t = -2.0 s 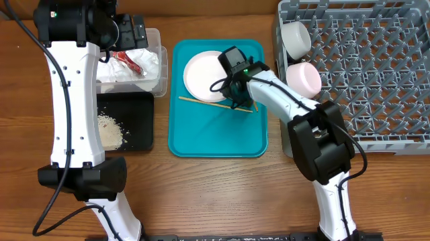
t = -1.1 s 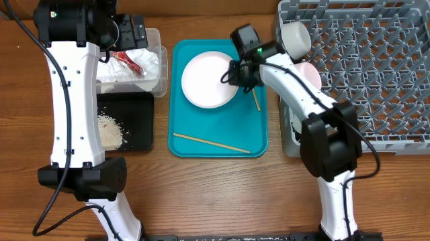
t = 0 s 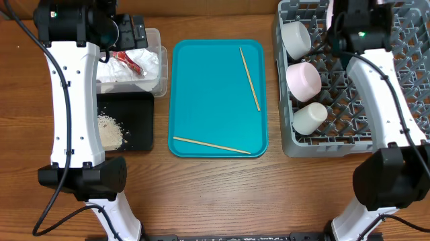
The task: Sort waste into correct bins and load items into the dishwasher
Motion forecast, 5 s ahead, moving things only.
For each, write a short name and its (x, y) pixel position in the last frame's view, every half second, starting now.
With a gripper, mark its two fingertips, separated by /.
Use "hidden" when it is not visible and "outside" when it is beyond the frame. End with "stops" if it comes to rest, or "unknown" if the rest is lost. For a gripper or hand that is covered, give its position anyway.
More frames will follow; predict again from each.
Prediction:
pink plate: (357, 11) (339, 25) (349, 18) (343, 21) (335, 27) (329, 30) (330, 27) (334, 26) stops
wooden chopstick: (250, 79) (250, 79) (250, 79) (250, 79) (250, 79) (250, 79) (250, 79) (250, 79) (249, 80) (247, 85) (277, 34)
robot's right gripper: (381, 20)/(381, 20) (366, 32)/(366, 32) (374, 28)/(374, 28) (354, 46)/(361, 45) (308, 44)/(338, 43) (248, 51)/(267, 47) (242, 75)/(257, 72) (243, 92)/(254, 88) (248, 100)/(254, 97) (254, 106)/(254, 106) (297, 61)/(298, 61)

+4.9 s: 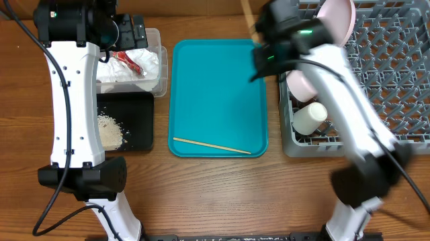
wooden chopstick: (212, 145) (212, 145) (212, 145) (212, 145) (212, 145) (212, 145) (212, 144) (213, 142) (218, 134) (222, 125) (227, 106)
wooden chopstick: (255, 32) (341, 48) (331, 82) (323, 95) stops
robot's right gripper: (272, 65)/(272, 65) (343, 90)/(343, 90) (335, 103)/(342, 103) (321, 94)/(330, 94) (222, 118)/(242, 95) (193, 154)/(204, 128) (193, 148)/(200, 131) (193, 140)/(198, 132) (196, 126)/(200, 121) (209, 115)/(209, 115) (220, 77)/(220, 77)

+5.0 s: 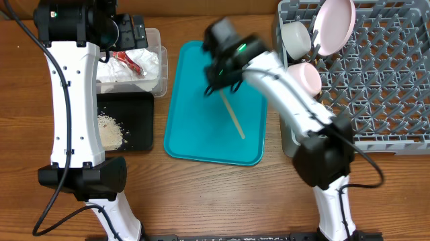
wooden chopstick: (227, 106) (293, 95) (343, 94) (333, 107) stops
robot's right gripper: (220, 77)/(220, 77) (325, 44)/(325, 44) (338, 66)/(346, 66) (327, 56)/(345, 56) (332, 36)/(371, 33) (353, 44)/(396, 45) (383, 30)/outside (340, 75)/(384, 70) (306, 131)/(341, 122) (301, 141)/(334, 134) (302, 140)/(335, 133)

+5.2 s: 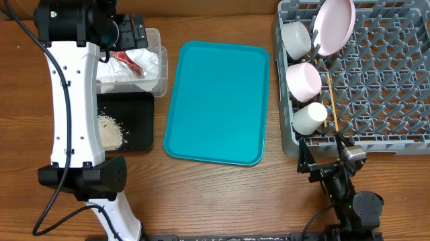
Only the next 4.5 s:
robot's left gripper: (102, 45)/(141, 38) (102, 42)/(141, 35) (90, 11)/(133, 4) (93, 103)/(133, 97) (105, 134)/(141, 130) (109, 145)/(145, 140) stops

